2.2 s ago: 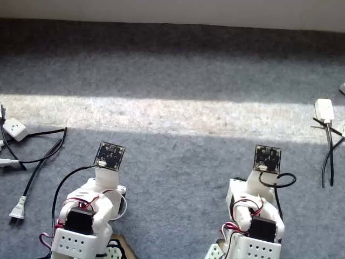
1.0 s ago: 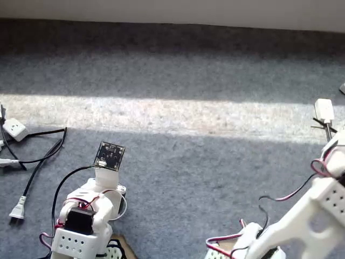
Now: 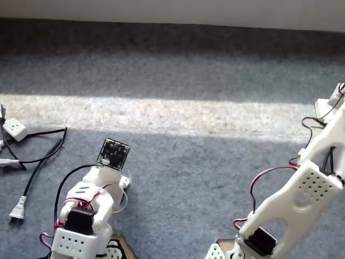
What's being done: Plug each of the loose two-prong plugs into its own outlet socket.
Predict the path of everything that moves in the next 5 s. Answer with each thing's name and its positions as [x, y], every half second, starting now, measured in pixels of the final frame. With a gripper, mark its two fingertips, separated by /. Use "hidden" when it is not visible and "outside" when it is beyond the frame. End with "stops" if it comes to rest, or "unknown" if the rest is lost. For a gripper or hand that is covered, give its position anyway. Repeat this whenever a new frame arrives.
white outlet socket with black cord: [325, 112] [325, 112] hidden hidden hidden [227, 107] [165, 137] [169, 155] [172, 156] [175, 156] [174, 161]
left gripper: [112, 180]/[124, 180] [104, 161]/[131, 160] [103, 157]/[132, 156] stops
right gripper: [332, 118]/[344, 128] [317, 113]/[340, 119] [312, 110]/[332, 114] [294, 103]/[314, 106] [272, 96]/[293, 98] [217, 107]/[238, 104] [156, 141]/[175, 131] [161, 158]/[178, 149] [164, 159]/[181, 150] [167, 160]/[184, 151] [167, 164]/[183, 155]

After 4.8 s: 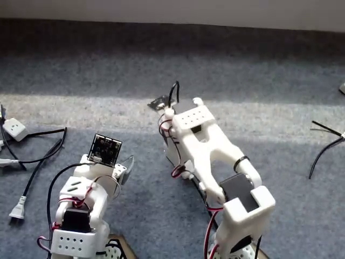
white outlet socket with black cord: [177, 157] [171, 166] [165, 175] [154, 187] [151, 185] [151, 179] [154, 175] [160, 173] [167, 157] [175, 137] [181, 130]
right gripper: [169, 160]/[185, 152] [164, 170]/[180, 160] [158, 179]/[174, 168] [149, 193]/[162, 179] [147, 190]/[160, 176] [147, 184]/[160, 170] [149, 179]/[163, 166] [154, 176]/[169, 164] [161, 155]/[179, 152] [169, 130]/[190, 136] [187, 107]/[218, 110]

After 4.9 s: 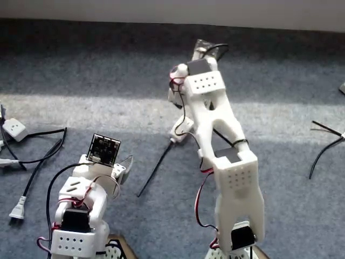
left gripper: [102, 156]/[132, 155] [105, 158]/[132, 157] [58, 149]/[87, 139] [36, 154]/[61, 142] [19, 160]/[43, 150] [11, 174]/[35, 170] [8, 194]/[31, 191] [9, 206]/[30, 204] [11, 211]/[31, 212] [13, 212]/[31, 213] [13, 213]/[30, 215]
right gripper: [177, 106]/[208, 110] [223, 112]/[256, 112] [219, 146]/[250, 146] stops

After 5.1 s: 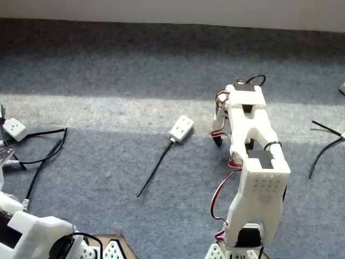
white two-prong plug with black cord: [23, 210] [23, 210] [23, 210] [23, 210] [22, 210] [22, 210] [24, 212] [25, 213] [38, 199] [67, 158] [90, 104]
left gripper: [13, 213]/[30, 216] [14, 212]/[30, 215] [14, 211]/[30, 215] [15, 211]/[30, 215] [16, 211]/[27, 215] [17, 212]/[26, 215] [19, 212]/[28, 216] [20, 213]/[30, 216] [33, 200]/[42, 203] [62, 159]/[70, 162] [88, 107]/[95, 106]

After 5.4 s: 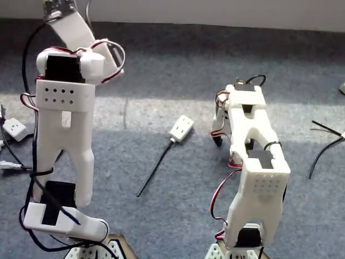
white two-prong plug with black cord: [109, 61] [121, 64] [121, 73] [113, 86] [118, 91] [124, 97] [135, 104] [147, 112] [149, 115] [157, 120] [149, 116]
left gripper: [108, 65]/[115, 62] [119, 68]/[125, 62] [119, 77]/[125, 69] [112, 89]/[117, 82] [118, 94]/[122, 88] [124, 100]/[128, 93] [135, 107]/[138, 101] [146, 115]/[150, 109] [148, 118]/[152, 111] [155, 121]/[159, 117] [146, 116]/[151, 113]
right gripper: [219, 146]/[250, 148] [219, 146]/[249, 149] [219, 146]/[249, 150] [215, 142]/[245, 145] [205, 133]/[237, 134] [195, 124]/[228, 122] [190, 133]/[216, 129] [186, 147]/[202, 140] [188, 140]/[199, 134] [197, 127]/[206, 124] [217, 132]/[226, 130]

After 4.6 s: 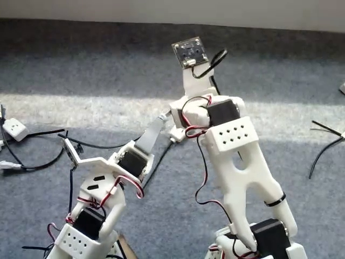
white two-prong plug with black cord: [159, 121] [147, 116] [140, 120] [141, 119] [155, 109] [169, 99] [184, 113] [186, 119] stops
left gripper: [157, 122]/[161, 118] [144, 116]/[149, 113] [136, 118]/[145, 117] [137, 116]/[147, 116] [150, 107]/[160, 109] [164, 98]/[173, 101] [180, 111]/[188, 115] [182, 117]/[191, 121] stops
right gripper: [199, 125]/[208, 122] [220, 134]/[229, 133] [229, 149]/[237, 148] [235, 158]/[243, 158] stops

